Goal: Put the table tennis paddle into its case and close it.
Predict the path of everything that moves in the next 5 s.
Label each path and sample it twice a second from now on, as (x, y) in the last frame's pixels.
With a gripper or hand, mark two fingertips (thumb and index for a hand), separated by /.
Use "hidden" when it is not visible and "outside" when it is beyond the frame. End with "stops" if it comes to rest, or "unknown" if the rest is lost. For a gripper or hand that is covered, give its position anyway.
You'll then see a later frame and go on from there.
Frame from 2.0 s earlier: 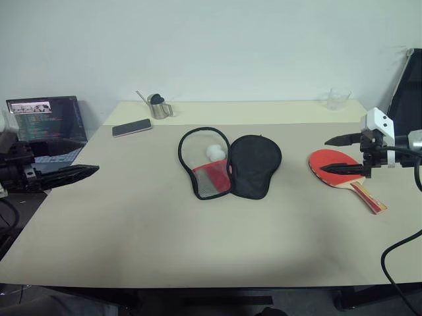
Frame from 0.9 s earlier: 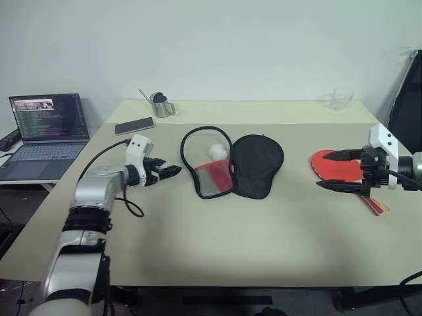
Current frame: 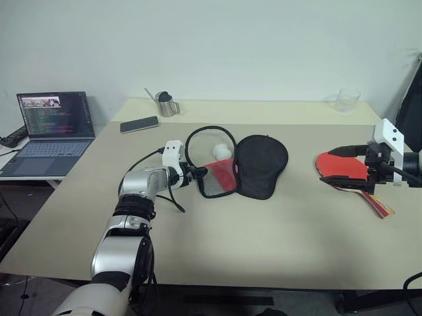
red and black paddle case: (237, 163) (239, 163) (243, 164) (250, 163) (243, 156) (250, 157) (252, 159) (250, 159) (248, 159) (245, 159) (245, 159)
left gripper: (198, 171)/(208, 171) (203, 171)/(211, 170) (209, 171)/(214, 171) (215, 167)/(218, 168) (210, 162)/(212, 163) (221, 165)/(224, 166) (222, 166)/(231, 168) (204, 158)/(221, 162) (192, 154)/(210, 167) (212, 159)/(226, 179) (215, 159)/(229, 180)
right gripper: (328, 153)/(319, 178) (328, 153)/(319, 180) (327, 153)/(319, 179) (327, 154)/(318, 180) (327, 154)/(318, 180) (325, 153)/(317, 180) (324, 156)/(316, 182) (337, 155)/(325, 180) (368, 154)/(355, 177) (373, 154)/(357, 182) (368, 175)/(351, 193)

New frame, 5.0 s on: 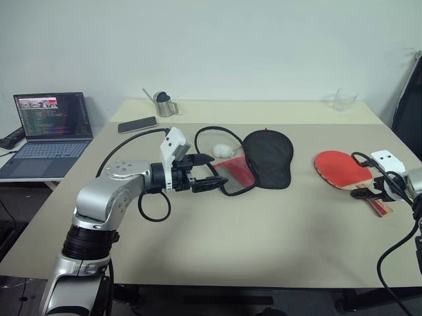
red table tennis paddle: (347, 176) (345, 175) (337, 173) (332, 161) (270, 123) (251, 132) (256, 150) stops
red and black paddle case: (245, 159) (243, 159) (240, 159) (238, 159) (237, 158) (237, 158) (233, 158) (233, 158) (231, 159) (233, 158) (234, 158)
white plush zipper charm: (223, 151) (222, 151) (219, 151) (217, 151) (215, 150) stops
left gripper: (215, 159)/(229, 180) (213, 158)/(228, 178) (211, 156)/(226, 176) (210, 155)/(224, 176) (205, 155)/(220, 174) (197, 161)/(215, 180) (196, 159)/(214, 178) (197, 159)/(215, 178) (196, 161)/(214, 179) (175, 160)/(194, 172) (186, 164)/(199, 172)
right gripper: (368, 176)/(350, 194) (364, 181)/(344, 194) (355, 187)/(345, 192) (347, 171)/(340, 174) (280, 136)/(274, 139) (262, 147)/(255, 150) (262, 164)/(254, 165) (265, 165)/(251, 167) (270, 162)/(240, 165) (280, 134)/(256, 134) (268, 143)/(248, 151)

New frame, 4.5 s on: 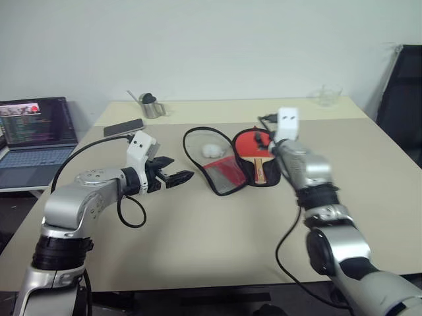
red table tennis paddle: (256, 151) (257, 151) (259, 151) (260, 151) (265, 152) (267, 152) (265, 152) (263, 152) (261, 153) (260, 154) (259, 156)
red and black paddle case: (233, 158) (234, 158) (236, 158) (238, 157) (254, 151) (267, 149) (265, 151) (263, 154) (261, 155) stops
left gripper: (175, 160)/(194, 172) (186, 164)/(199, 172) (196, 168)/(204, 172) (210, 172)/(213, 173) (235, 152)/(238, 153) (248, 145)/(249, 146) (223, 153)/(224, 154) (198, 161)/(199, 163) (182, 163)/(185, 168) (171, 157)/(179, 169) (161, 151)/(174, 169)
right gripper: (280, 134)/(256, 134) (268, 143)/(248, 151) (255, 152)/(239, 168) (249, 158)/(235, 180) (266, 144)/(250, 163) (277, 137)/(260, 153) (275, 148)/(264, 160) (274, 158)/(268, 167) (272, 165)/(268, 171) (271, 169)/(268, 174) (271, 172)/(268, 176)

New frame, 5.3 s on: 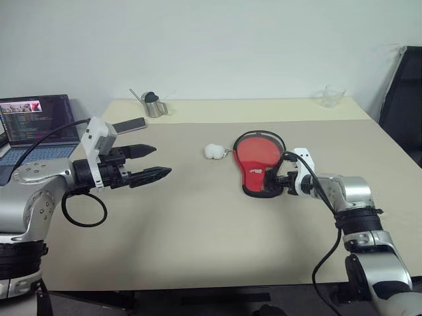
red table tennis paddle: (259, 159) (258, 185) (256, 210) (254, 222) (254, 223) (254, 224) (256, 224) (255, 224) stops
red and black paddle case: (260, 162) (258, 189) (257, 216) (255, 229) (255, 231) (255, 232) (256, 232) (256, 232) stops
white plush zipper charm: (214, 151) (220, 161) (226, 171) (227, 175) (226, 176) (226, 176) (228, 176) (228, 176) (227, 177) (226, 176) hidden
left gripper: (157, 149)/(172, 169) (166, 147)/(180, 168) (176, 146)/(187, 167) (180, 146)/(191, 167) (181, 147)/(192, 168) (179, 144)/(190, 164) (177, 136)/(192, 152) (192, 143)/(207, 154) (210, 161)/(221, 166) (230, 178)/(234, 178) (224, 176)/(228, 177)
right gripper: (271, 177)/(268, 180) (272, 207)/(269, 211) (273, 237)/(271, 241) (272, 250)/(269, 255) (272, 249)/(268, 259) (290, 228)/(281, 245) (268, 197)/(251, 215) (239, 191)/(223, 208) (235, 192)/(221, 210) (233, 193)/(220, 212) (234, 195)/(220, 215)

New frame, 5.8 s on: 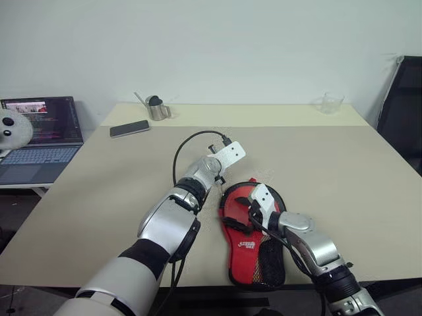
white plush zipper charm: hidden hidden hidden hidden hidden (272, 172) (272, 172) (272, 172) (268, 174) (267, 176) (281, 178)
white round toy with black spots: (10, 129) (37, 153) (64, 190) (64, 227) (29, 229) hidden hidden hidden hidden hidden hidden
left gripper: (215, 174)/(218, 176) (229, 173)/(232, 174) (245, 175)/(247, 176) (256, 177)/(258, 179) (261, 179)/(266, 184) (260, 170)/(279, 180) (251, 182)/(273, 192) (246, 191)/(269, 201) (253, 194)/(274, 204) stops
right gripper: (235, 199)/(221, 219) (240, 202)/(225, 222) (245, 205)/(228, 224) (247, 207)/(230, 225) (249, 203)/(233, 222) (278, 199)/(266, 219) (286, 170)/(269, 180) (290, 149)/(269, 151) (279, 165)/(261, 165) (272, 171)/(262, 169) (281, 172)/(276, 171)
human hand on the left: outside (23, 170)/(42, 142) (45, 219)/(84, 182) (39, 263)/(100, 218) (2, 259)/(84, 211) outside outside outside outside outside outside

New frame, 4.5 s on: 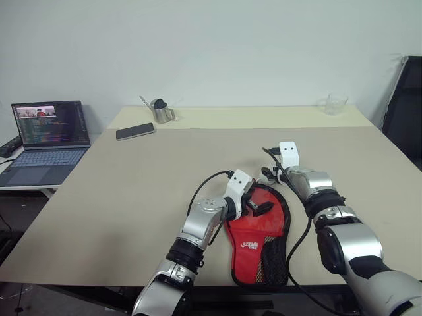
red table tennis paddle: (257, 227) (259, 227) (262, 228) (264, 228) (267, 230) (270, 232) (272, 234) (273, 234) (270, 233) (267, 231) (264, 230)
red and black paddle case: (258, 234) (260, 234) (263, 235) (265, 236) (268, 238) (270, 240) (272, 242) (273, 242) (270, 242) (268, 240) (265, 238)
white plush zipper charm: (267, 176) (281, 178) (298, 180) (311, 190) (317, 214) (331, 239) (340, 277) (328, 311) (319, 312) (303, 308) (285, 307)
left gripper: (253, 194)/(274, 204) (255, 194)/(276, 205) (257, 195)/(279, 205) (260, 195)/(282, 206) (264, 197)/(286, 208) (267, 198)/(289, 210) (269, 200)/(291, 213) (270, 200)/(291, 213) (266, 200)/(288, 213) (252, 184)/(271, 199) (237, 168)/(255, 186)
right gripper: (272, 171)/(262, 169) (281, 172)/(276, 171) (296, 173)/(292, 174) (307, 183)/(304, 185) (312, 206)/(308, 210) (324, 227)/(320, 236) (326, 265)/(326, 275) (321, 303)/(320, 313) (315, 302)/(318, 315) (310, 248)/(313, 271) (310, 200)/(309, 228)

